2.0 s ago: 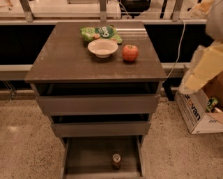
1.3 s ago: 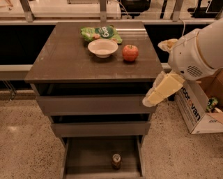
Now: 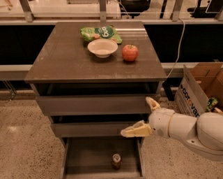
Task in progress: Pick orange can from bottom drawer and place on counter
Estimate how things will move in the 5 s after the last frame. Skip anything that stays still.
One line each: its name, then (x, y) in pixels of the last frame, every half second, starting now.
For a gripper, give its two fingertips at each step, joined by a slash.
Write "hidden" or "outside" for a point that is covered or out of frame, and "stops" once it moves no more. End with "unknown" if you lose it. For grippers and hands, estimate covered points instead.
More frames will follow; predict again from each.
robot gripper: (122, 133)/(147, 99) (121, 139)/(141, 101) (124, 149)/(136, 109) (126, 160)/(132, 120) (126, 169)/(129, 129) (123, 174)/(126, 136) (119, 177)/(122, 141) (116, 172)/(123, 141) stops

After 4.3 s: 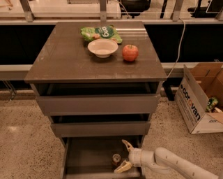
orange can: (116, 162) (116, 162) (116, 162) (116, 162) (116, 161) (117, 159) (117, 156) (117, 150) (113, 145) (108, 139) (104, 130)
robot gripper: (115, 171)/(123, 141) (116, 171)/(123, 140) (116, 171)/(122, 140) (116, 171)/(120, 141) (115, 168)/(119, 145) (114, 163)/(118, 149) (114, 160)/(118, 149) (114, 155)/(116, 142) (110, 151)/(111, 136) (107, 146)/(106, 129) (103, 138)/(100, 119)

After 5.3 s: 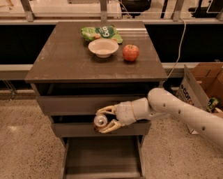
orange can: (101, 123) (94, 115) (85, 102) (77, 90) (73, 80) (70, 71) (66, 62) (62, 53) (63, 54) (66, 62) (66, 66)
robot gripper: (101, 132)/(97, 113) (94, 123)/(89, 104) (84, 111)/(80, 90) (76, 98)/(72, 76) (72, 87)/(69, 67) (69, 77)/(65, 57) (65, 67)/(62, 47) (61, 57)/(58, 38) (60, 56)/(59, 38) (62, 62)/(63, 46) (62, 67)/(65, 50)

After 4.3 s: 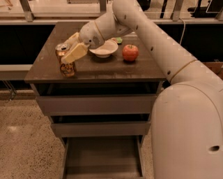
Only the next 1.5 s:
orange can: (66, 60) (66, 65) (71, 62) (75, 59)
robot gripper: (62, 61)/(63, 44) (62, 65)/(64, 49) (67, 62)/(70, 47) (72, 63)/(77, 37)

